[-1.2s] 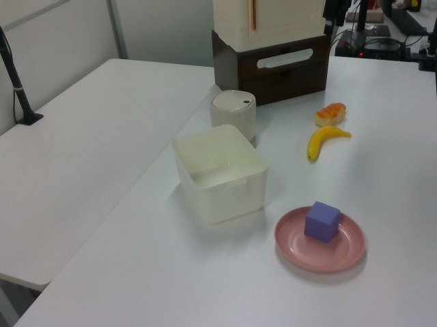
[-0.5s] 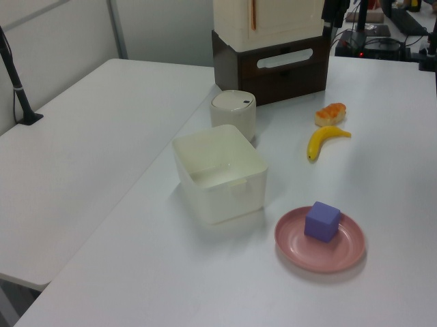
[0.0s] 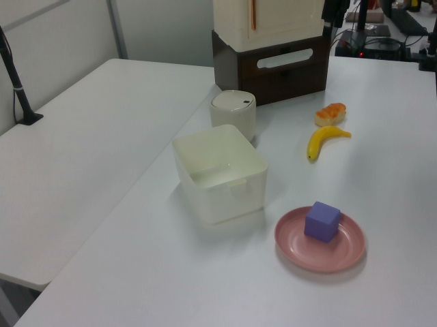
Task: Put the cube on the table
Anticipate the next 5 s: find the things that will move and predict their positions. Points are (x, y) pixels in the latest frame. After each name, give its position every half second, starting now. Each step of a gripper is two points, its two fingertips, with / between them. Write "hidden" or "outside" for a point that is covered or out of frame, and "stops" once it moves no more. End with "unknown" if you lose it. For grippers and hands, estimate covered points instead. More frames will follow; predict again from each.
purple cube: (322, 221) (322, 221) (322, 221) (322, 221) (322, 221) (322, 221) (322, 221) (323, 221) (324, 214) (318, 202) (314, 172)
gripper: (338, 29)/(327, 37) (332, 47)/(324, 57) (316, 83)/(308, 98) (313, 118)/(301, 137) (325, 158)/(307, 181) (344, 194)/(329, 222) (339, 202)/(325, 230) (335, 200)/(321, 229) (331, 207)/(322, 225) (325, 198)/(316, 216) (320, 166)/(308, 182)

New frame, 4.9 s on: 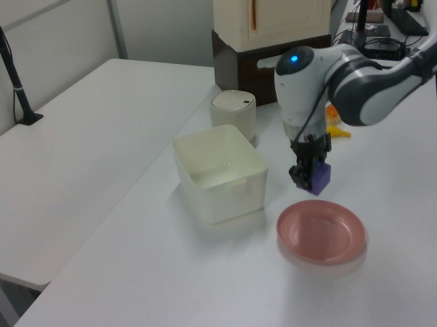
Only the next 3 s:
purple cube: (313, 177) (316, 152) (317, 163) (313, 162) stops
gripper: (321, 172)/(309, 188) (324, 148)/(311, 162) (334, 139)/(315, 162) (332, 132)/(312, 154) (329, 69)/(308, 85) (348, 24)/(328, 32) (359, 7)/(339, 12)

